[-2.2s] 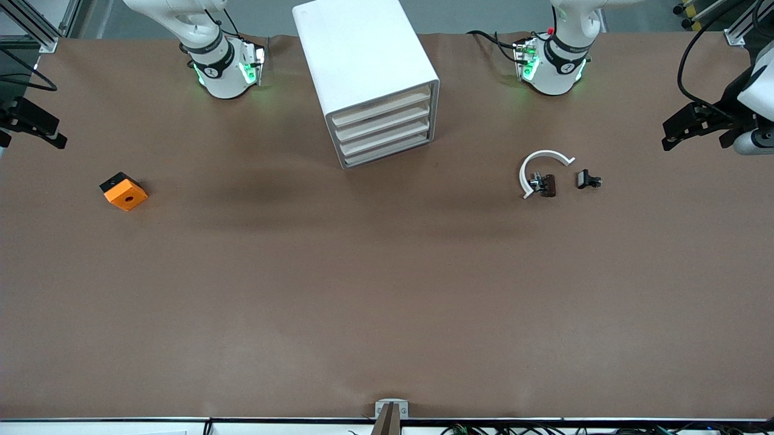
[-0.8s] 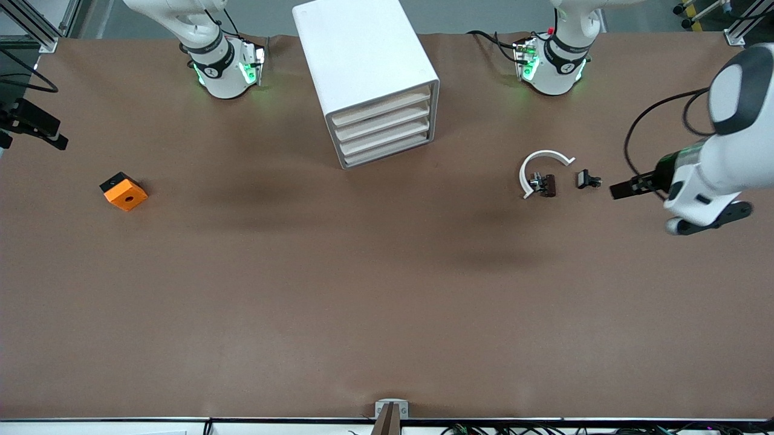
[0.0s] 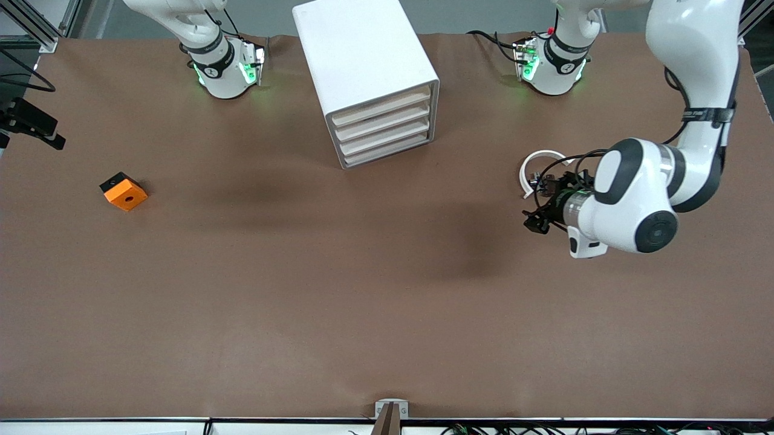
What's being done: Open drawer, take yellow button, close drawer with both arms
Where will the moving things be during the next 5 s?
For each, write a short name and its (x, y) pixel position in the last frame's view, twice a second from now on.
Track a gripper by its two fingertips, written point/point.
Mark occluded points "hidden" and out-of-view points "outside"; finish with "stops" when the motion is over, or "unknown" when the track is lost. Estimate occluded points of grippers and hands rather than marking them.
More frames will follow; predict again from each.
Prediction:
white top drawer: (371, 70) (371, 70) (371, 70) (371, 70) (371, 70) (371, 70) (373, 76) (384, 102) (392, 121) stops
yellow button with dark body: hidden hidden hidden hidden hidden hidden (376, 103) (384, 118) (391, 134) (390, 137) (389, 141)
robot's left gripper: (528, 212)/(551, 184) (491, 204)/(497, 171) (449, 182)/(449, 150) (419, 157)/(415, 128) (398, 124)/(395, 100) (397, 114)/(393, 96) (394, 105)/(394, 101) (410, 132)/(410, 128) (427, 157)/(426, 149) (466, 197)/(460, 169) (528, 233)/(518, 201)
robot's right gripper: (9, 144)/(62, 145) (7, 143)/(59, 145) (13, 148)/(65, 150) (14, 150)/(66, 151) (13, 150)/(65, 152) (12, 150)/(64, 151) (9, 150)/(62, 151) (4, 149)/(57, 151) (7, 150)/(61, 151) (26, 157)/(79, 157) (116, 131)/(160, 147)

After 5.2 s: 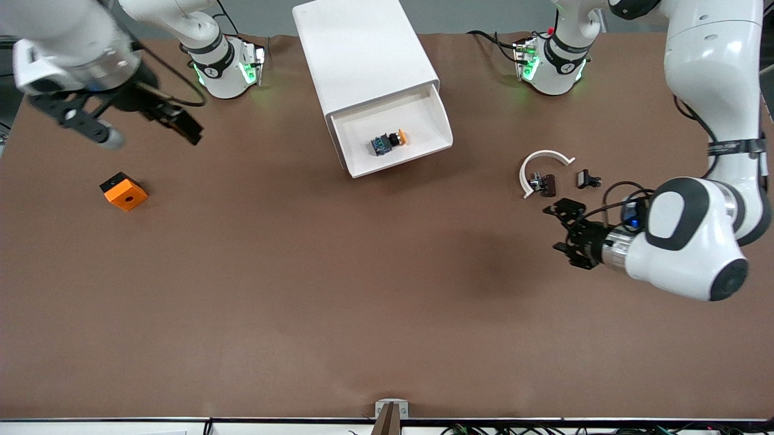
yellow button with dark body: (388, 143) (388, 143) (388, 143) (388, 143) (388, 143) (388, 143) (388, 143) (386, 145) (364, 150) (277, 154) (221, 172)
robot's left gripper: (554, 242)/(544, 209) (604, 264)/(597, 225) (617, 259)/(629, 221) (630, 229)/(657, 199) (628, 212)/(659, 192) (597, 215)/(631, 200) (553, 210)/(589, 201) (501, 204)/(535, 190) (467, 199)/(498, 182) (420, 188)/(451, 173) (402, 176)/(432, 162)
robot's right gripper: (152, 119)/(193, 140) (259, 94)/(285, 129) (326, 105)/(341, 142) (357, 118)/(372, 152) (366, 131)/(382, 164) (374, 128)/(390, 159) (376, 132)/(389, 158) (378, 141)/(385, 155) (356, 144)/(364, 159) (266, 150)/(280, 163) (165, 184)/(184, 191)

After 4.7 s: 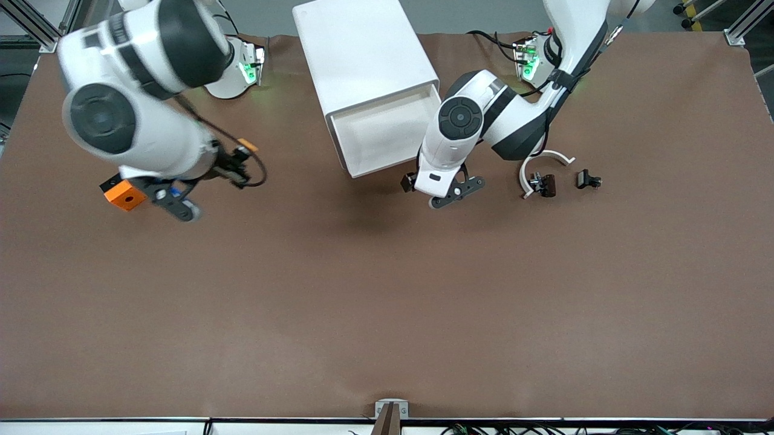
white top drawer: (392, 127) (385, 108) (378, 89) (371, 70) stops
yellow button with dark body: (239, 156) (208, 184) (176, 212) (144, 241) (157, 255) stops
robot's left gripper: (413, 187)/(443, 173) (391, 161)/(422, 148) (375, 131)/(406, 119) (374, 128)/(404, 114) (407, 185)/(437, 166) (498, 249)/(523, 223) (604, 279)/(626, 250) (682, 258)/(711, 231) (714, 225)/(755, 201) (719, 177)/(770, 160) (674, 130)/(727, 120)
robot's right gripper: (221, 164)/(237, 175) (138, 201)/(157, 206) (133, 232)/(150, 235) (134, 248)/(149, 249) (142, 257)/(157, 257) (136, 259)/(158, 261) (114, 245)/(150, 247) (93, 208)/(134, 209) (58, 180)/(104, 182) (35, 167)/(85, 169) (14, 162)/(67, 164)

